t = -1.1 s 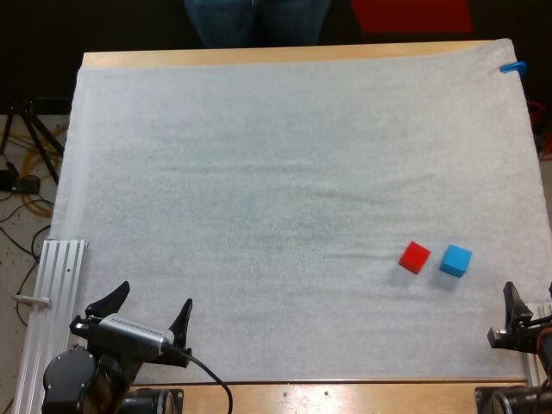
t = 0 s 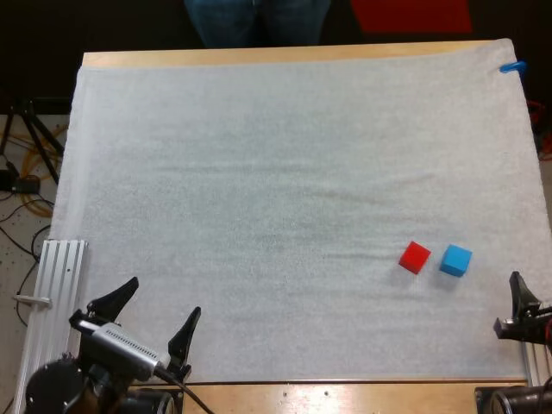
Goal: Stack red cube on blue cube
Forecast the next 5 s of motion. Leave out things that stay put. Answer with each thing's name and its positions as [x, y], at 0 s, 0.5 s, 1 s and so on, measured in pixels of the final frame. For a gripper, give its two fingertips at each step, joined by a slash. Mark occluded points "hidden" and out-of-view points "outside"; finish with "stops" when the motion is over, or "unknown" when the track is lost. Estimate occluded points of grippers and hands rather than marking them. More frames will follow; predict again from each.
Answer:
red cube: [415, 258] [415, 258] [415, 258] [415, 258] [415, 258] [415, 258] [427, 252] [439, 246] [451, 245] [463, 251] [463, 253]
robot's left gripper: [138, 286]/[193, 311] [195, 276]/[235, 325] [221, 294]/[250, 352] [221, 294]/[250, 352] [220, 298]/[249, 356] stops
robot's right gripper: [514, 278]/outside [502, 260]/[548, 241] [476, 245]/[516, 219] [420, 241]/[450, 199] [407, 249]/[427, 211] [402, 263]/[421, 229] [405, 264]/[418, 244] [412, 248]/[426, 230] [455, 240]/[475, 224] [455, 252]/[475, 240] [451, 254]/[472, 243]

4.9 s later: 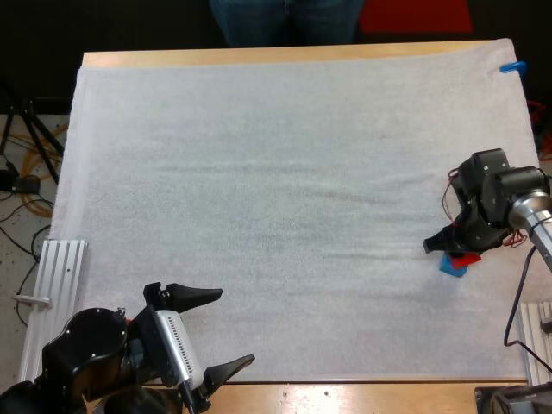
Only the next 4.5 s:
robot's left gripper: [220, 298]/[249, 356] [220, 298]/[249, 356] [212, 280]/[248, 334] [157, 205]/[214, 229] [100, 244]/[166, 262] [98, 308]/[165, 329] [131, 307]/[189, 331] [145, 284]/[199, 305] stops
robot's right gripper: [452, 252]/[472, 241] [444, 251]/[480, 232] [462, 218]/[507, 194] [485, 193]/[538, 172] [535, 204]/outside [533, 271]/outside [517, 299]/outside [501, 288]/outside stops

